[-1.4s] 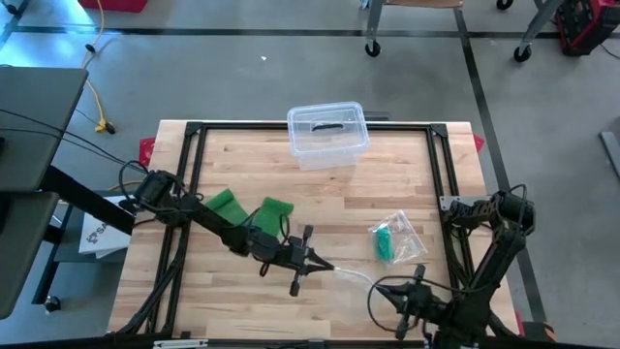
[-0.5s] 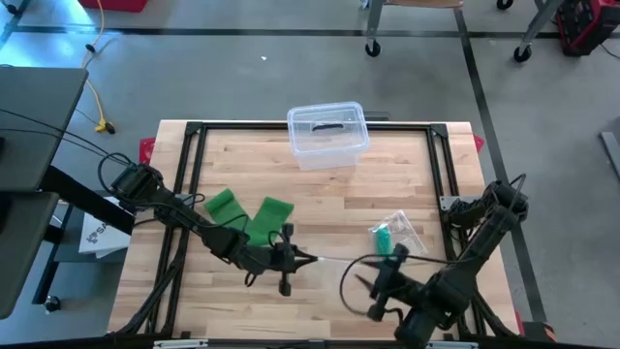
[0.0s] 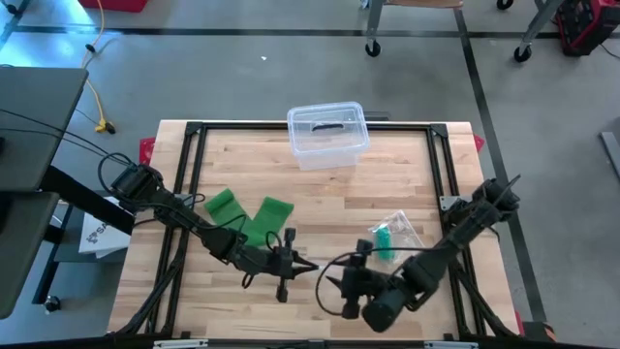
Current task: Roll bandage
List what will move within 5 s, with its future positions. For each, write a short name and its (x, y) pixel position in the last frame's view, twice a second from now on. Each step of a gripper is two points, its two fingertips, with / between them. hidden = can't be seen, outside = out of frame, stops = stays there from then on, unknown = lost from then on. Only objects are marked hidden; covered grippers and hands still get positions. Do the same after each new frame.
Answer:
empty clear plastic bag: (341, 282) (342, 283) (343, 284) (342, 285) (341, 287) (342, 286) (343, 280) (343, 278) (344, 276) (344, 272) (347, 258)
robot's left gripper: (319, 268)/(319, 268) (319, 268)/(319, 268) (318, 269)/(318, 269) (317, 270)/(317, 270) (317, 270)/(317, 270) (317, 269)/(317, 269) (317, 269)/(317, 269) (317, 269)/(317, 269) (317, 269)/(317, 269) (318, 275)/(318, 275) (313, 240)/(314, 253)
robot's right gripper: (328, 277)/(331, 265) (321, 270)/(322, 262) (321, 268)/(321, 267) (338, 277)/(338, 276) (362, 293)/(362, 292) (356, 286)/(360, 275) (340, 271)/(344, 259) (342, 276)/(345, 264) (340, 274)/(344, 262) (341, 276)/(341, 272) (361, 230)/(361, 230)

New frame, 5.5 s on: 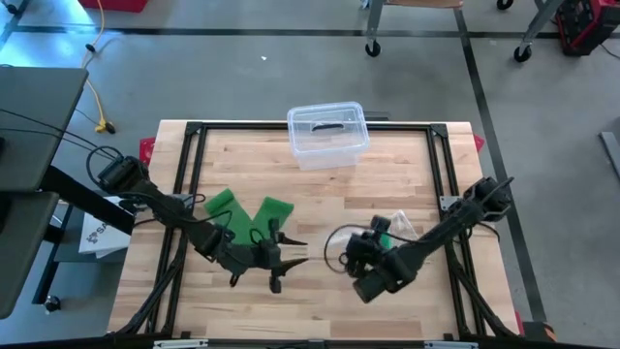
empty clear plastic bag: (350, 245) (355, 236) (355, 235) (334, 267) (325, 280) stops
green bandage strip: (249, 221) (249, 221) (249, 221) (249, 221) (254, 223) (263, 225) (272, 228) (282, 232) (292, 237) (297, 240) (302, 240)
robot's left gripper: (307, 246)/(308, 260) (263, 213)/(268, 224) (227, 199)/(236, 207) (210, 190)/(220, 198) (216, 201)/(223, 208) (226, 189)/(229, 194) (253, 202)/(254, 209) (272, 223)/(272, 228) (281, 233)/(281, 239) (284, 238)/(284, 245) (284, 242)/(283, 249)
robot's right gripper: (353, 236)/(353, 236) (355, 230)/(357, 227) (356, 244)/(360, 231) (352, 274)/(355, 258) (351, 267)/(355, 253) (352, 260)/(354, 246) (312, 264)/(313, 248) (295, 269)/(294, 254) (293, 263)/(294, 248) (289, 260)/(291, 245) (290, 250)/(290, 248)

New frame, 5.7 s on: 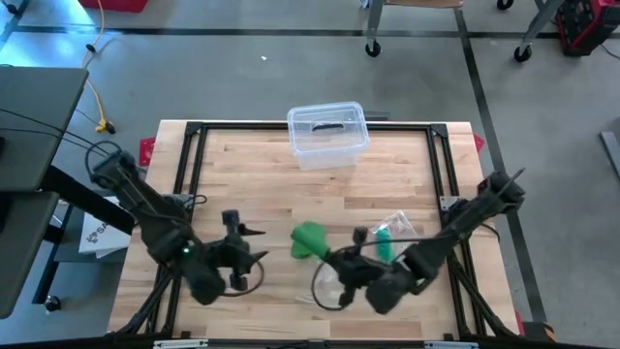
green bandage strip: (309, 240) (309, 239) (311, 241) (322, 230) (330, 233) (319, 252) (314, 263) stops
robot's left gripper: (266, 232)/(269, 250) (283, 230)/(284, 248) (306, 228)/(303, 246) (320, 248)/(320, 249) (308, 271)/(308, 271) (299, 297)/(298, 297) (294, 280)/(288, 291) (292, 250)/(288, 261) (298, 251)/(295, 262) (304, 244)/(300, 255) (306, 243)/(302, 254)
robot's right gripper: (319, 252)/(319, 251) (327, 247)/(327, 246) (329, 242)/(329, 241) (346, 238)/(346, 238) (368, 227)/(368, 227) (352, 244)/(352, 244) (341, 253)/(341, 253) (337, 263)/(337, 263) stops

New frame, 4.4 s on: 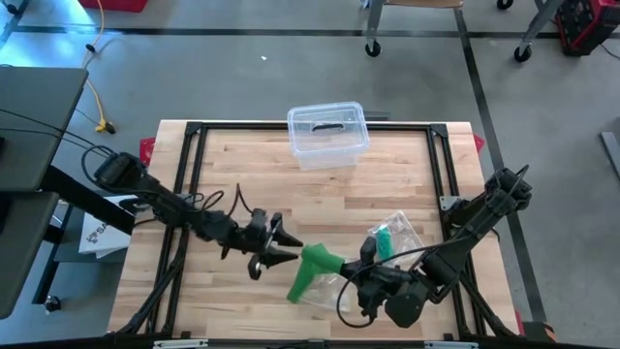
robot's left gripper: (303, 246)/(298, 258) (306, 244)/(302, 255) (307, 244)/(303, 253) (311, 246)/(307, 256) (312, 249)/(309, 257) (310, 254)/(309, 258) (300, 273)/(299, 279) (299, 258)/(294, 272) (303, 252)/(300, 261) (296, 269)/(295, 273) (293, 251)/(289, 263)
robot's right gripper: (336, 269)/(336, 269) (336, 266)/(336, 266) (333, 263)/(333, 263) (332, 262)/(332, 262) (335, 260)/(335, 260) (334, 271)/(335, 262) (324, 277)/(326, 267) (326, 267)/(326, 267) (327, 265)/(327, 264) (318, 276)/(320, 264) (319, 269)/(319, 268)

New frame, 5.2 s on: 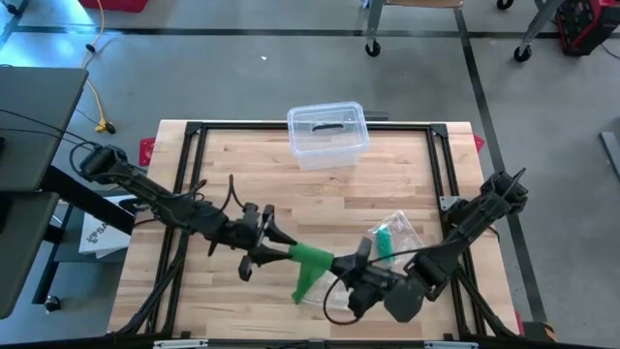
robot's left gripper: (296, 246)/(292, 258) (298, 245)/(294, 256) (305, 244)/(301, 254) (298, 250)/(292, 261) (305, 243)/(301, 253) (310, 251)/(306, 260) (306, 259)/(304, 261) (299, 271)/(297, 276) (298, 258)/(293, 269) (299, 249)/(298, 252) (298, 250)/(298, 250)
robot's right gripper: (323, 263)/(323, 262) (330, 260)/(330, 260) (330, 260)/(330, 260) (332, 268)/(332, 267) (332, 265)/(332, 264) (327, 266)/(327, 266) (324, 272)/(325, 267) (319, 281)/(321, 265) (321, 272)/(322, 269) (326, 275)/(327, 269) (325, 278)/(327, 268)

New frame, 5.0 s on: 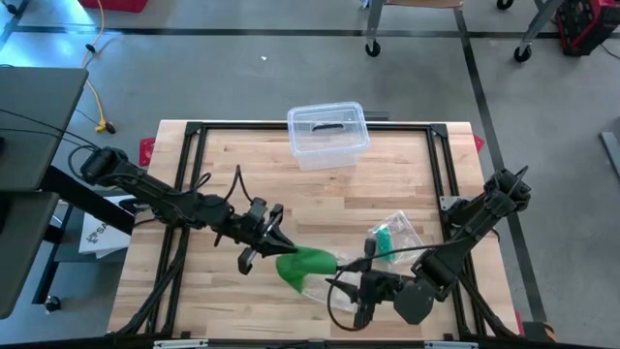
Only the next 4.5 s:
green bandage strip: (302, 265) (310, 262) (317, 259) (323, 257) (324, 258) (324, 258) (323, 258) (326, 261) (332, 261) (338, 262)
robot's left gripper: (298, 250)/(298, 250) (305, 235)/(300, 244) (301, 242)/(296, 253) (299, 249)/(295, 263) (310, 243)/(308, 258) (310, 240)/(309, 254) (319, 225)/(320, 239) (322, 235)/(322, 249) (335, 258)/(335, 258) (326, 297)/(326, 297)
robot's right gripper: (325, 278)/(327, 268) (338, 272)/(338, 271) (340, 265)/(340, 264) (339, 256)/(339, 256) (337, 261)/(338, 260) (339, 258)/(339, 257) (340, 266)/(340, 265) (341, 268)/(341, 267) (344, 271)/(344, 270) (357, 258)/(357, 257)

